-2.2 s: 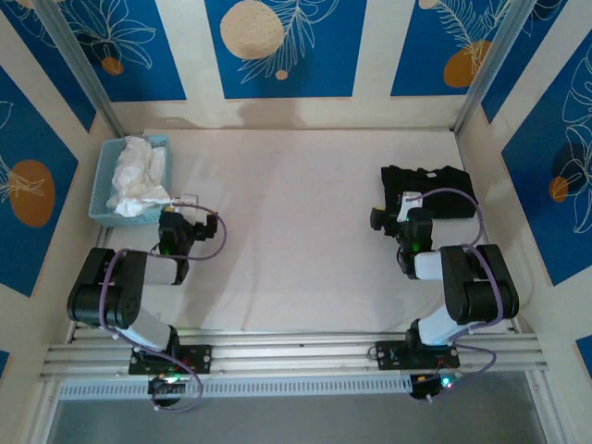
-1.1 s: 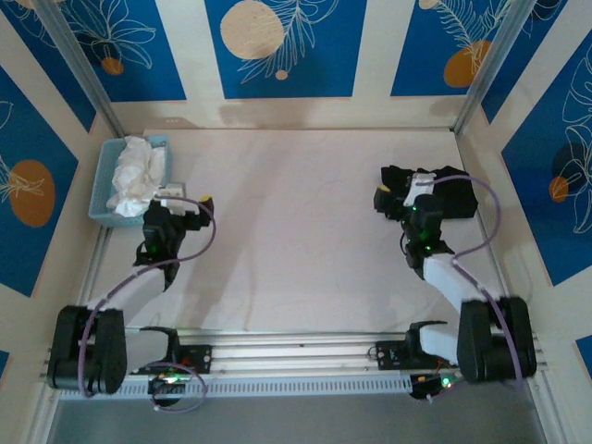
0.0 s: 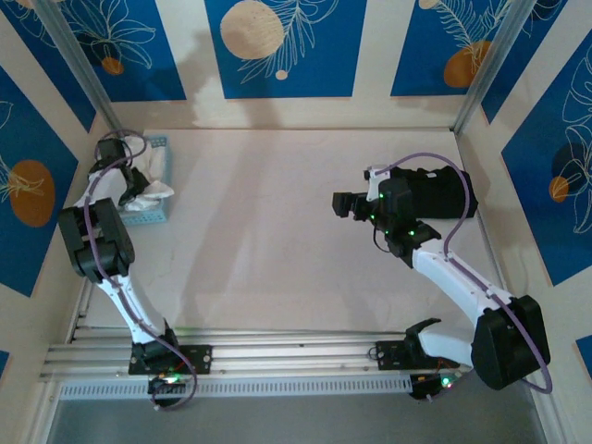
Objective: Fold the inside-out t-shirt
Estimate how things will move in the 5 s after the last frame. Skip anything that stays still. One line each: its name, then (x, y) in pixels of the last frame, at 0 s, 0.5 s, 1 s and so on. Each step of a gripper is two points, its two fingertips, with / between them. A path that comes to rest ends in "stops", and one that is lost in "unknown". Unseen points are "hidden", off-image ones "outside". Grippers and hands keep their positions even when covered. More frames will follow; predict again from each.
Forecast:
white t-shirt: (138, 178) (135, 152) (247, 198) (302, 219) (302, 220) (311, 200) (310, 191) (314, 189) (320, 188) (321, 194) (314, 209)
robot's left gripper: (134, 191)/(136, 190) (112, 78)/(113, 77) (260, 113)/(261, 112) (260, 173)/(289, 172) (280, 225)/(292, 225) (266, 177)/(266, 177) (179, 102)/(179, 102) (196, 110)/(196, 110) (145, 97)/(145, 97) (219, 107)/(219, 107) (228, 185)/(228, 185)
robot's right gripper: (339, 194)/(370, 191) (358, 189)/(391, 189) (359, 186)/(391, 187) (338, 228)/(364, 229) (322, 239)/(331, 239) (351, 170)/(351, 170) (393, 118)/(393, 118) (392, 106)/(392, 106) (422, 92)/(422, 92) (388, 62)/(388, 62) (311, 195)/(328, 190)

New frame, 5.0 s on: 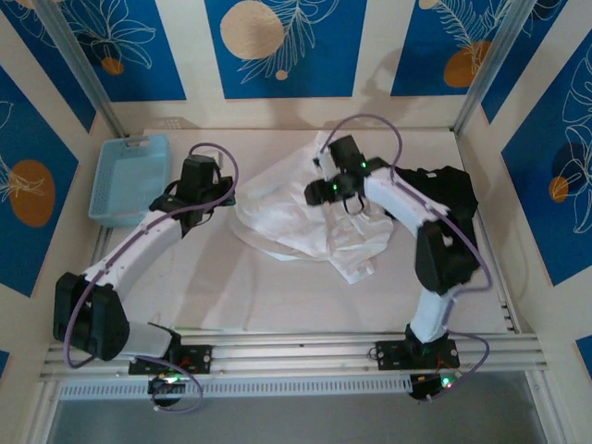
white t-shirt: (314, 209) (311, 210) (311, 210) (310, 205) (309, 193) (308, 180) (294, 170) (277, 209) (275, 219) stops
robot's left gripper: (228, 185)/(228, 185) (223, 187)/(223, 187) (222, 187)/(222, 187) (218, 184)/(218, 184) (141, 84)/(141, 84) (166, 70)/(166, 70) (176, 76)/(176, 76) (231, 175)/(231, 175) stops
robot's right gripper: (311, 197)/(328, 192) (320, 252)/(333, 251) (326, 251)/(331, 251) (332, 230)/(332, 230) (407, 91)/(407, 91) (391, 86)/(391, 86) (389, 119)/(389, 119) (333, 259)/(341, 257) (282, 263)/(295, 250) (262, 265)/(274, 248) (268, 254)/(274, 247)

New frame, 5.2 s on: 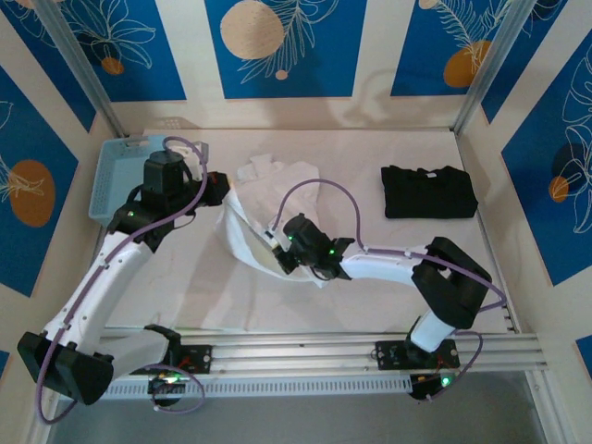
white t-shirt: (274, 219) (278, 222) (283, 222) (283, 217) (283, 190) (276, 167) (286, 167) (296, 94) (290, 150) (287, 204) (287, 213)
robot's left gripper: (227, 180)/(227, 180) (236, 183)/(241, 182) (225, 239)/(244, 237) (243, 242)/(245, 242) (201, 161)/(201, 161) (157, 111)/(157, 111) (153, 110)/(153, 110) (174, 37)/(174, 37) (142, 109)/(142, 109) (217, 260)/(218, 260) (247, 233)/(272, 246)
robot's right gripper: (277, 247)/(277, 247) (316, 196)/(316, 196) (326, 194)/(326, 194) (326, 197)/(326, 197) (361, 142)/(361, 142) (408, 111)/(409, 111) (416, 118)/(416, 118) (418, 33)/(418, 33) (419, 86)/(419, 86) (365, 213)/(365, 213) (362, 206)/(362, 206)

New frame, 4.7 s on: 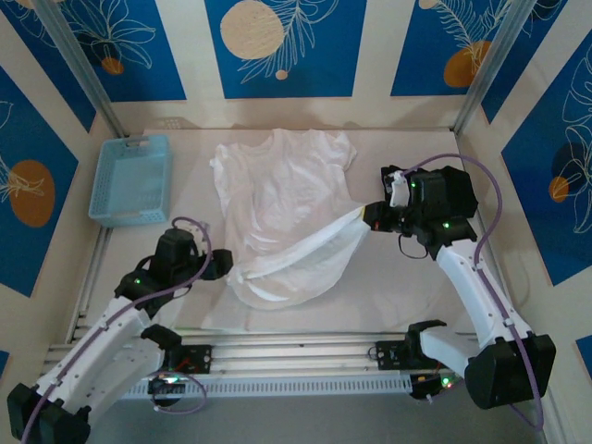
white t-shirt: (288, 216) (287, 212) (287, 209) (287, 205) (291, 210) (290, 211) (287, 209) (292, 211) (297, 211) (298, 217) (278, 201)
robot's left gripper: (209, 256)/(229, 256) (285, 234)/(306, 253) (314, 229)/(314, 229) (310, 205)/(310, 206) (309, 209)/(310, 210) (315, 204)/(315, 204) (308, 173)/(309, 174) (244, 153)/(244, 154) (249, 181)/(249, 182) (242, 192)/(242, 192) (235, 211)/(235, 211)
robot's right gripper: (363, 212)/(363, 212) (362, 208)/(362, 208) (369, 209)/(398, 211) (293, 278)/(308, 256) (283, 229)/(299, 213) (276, 209)/(299, 194) (290, 211)/(309, 200) (306, 207)/(306, 207) (284, 192)/(284, 192) (294, 174)/(294, 174) (299, 127)/(299, 127)

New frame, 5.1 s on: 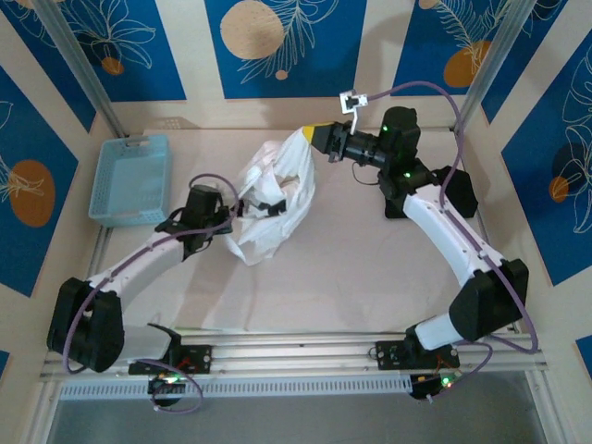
white t-shirt: (274, 198) (298, 230) (300, 231) (299, 225) (295, 209) (293, 214) (293, 220) (296, 219) (299, 219) stops
robot's left gripper: (222, 216)/(222, 216) (206, 220)/(230, 215) (257, 198)/(279, 202) (298, 195)/(298, 195) (225, 182)/(225, 182) (192, 212)/(200, 209) (241, 203)/(259, 204) (289, 226)/(294, 228) (242, 233)/(242, 233) (234, 227)/(252, 231) (279, 212)/(290, 216)
robot's right gripper: (304, 129)/(304, 129) (312, 166)/(312, 166) (312, 170)/(312, 170) (310, 167)/(310, 167) (337, 135)/(337, 135) (324, 135)/(324, 135) (304, 152)/(304, 152) (304, 137)/(304, 137) (326, 108)/(326, 108) (303, 135)/(303, 135) (300, 135)/(300, 135)

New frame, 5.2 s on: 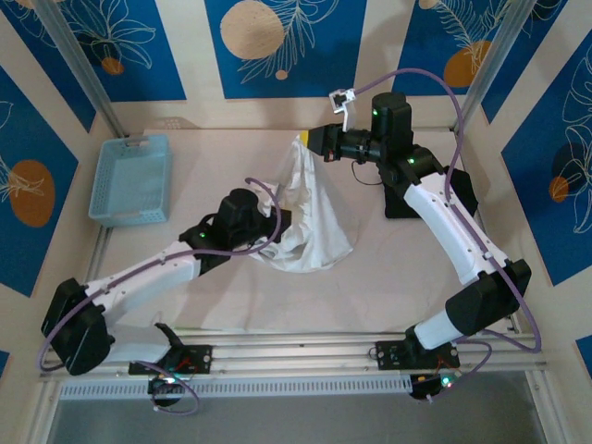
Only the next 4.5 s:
white t-shirt: (302, 220) (293, 229) (289, 236) (287, 239) (302, 208) (306, 224) (307, 227) (301, 227) (297, 229) (296, 231)
robot's left gripper: (291, 213)/(291, 213) (271, 174)/(271, 174) (269, 186)/(269, 186) (259, 195)/(259, 195) (244, 184)/(244, 184) (253, 219)/(253, 219) (256, 221)/(256, 221) (248, 222)/(248, 222) (248, 230)/(258, 233) (247, 232)/(269, 239)
robot's right gripper: (302, 135)/(302, 135) (300, 147)/(305, 145) (301, 206)/(313, 198) (281, 222)/(283, 221) (347, 157)/(347, 157) (340, 207)/(343, 206) (306, 241)/(323, 228) (309, 231)/(309, 231) (308, 212)/(308, 212) (306, 206)/(306, 206)

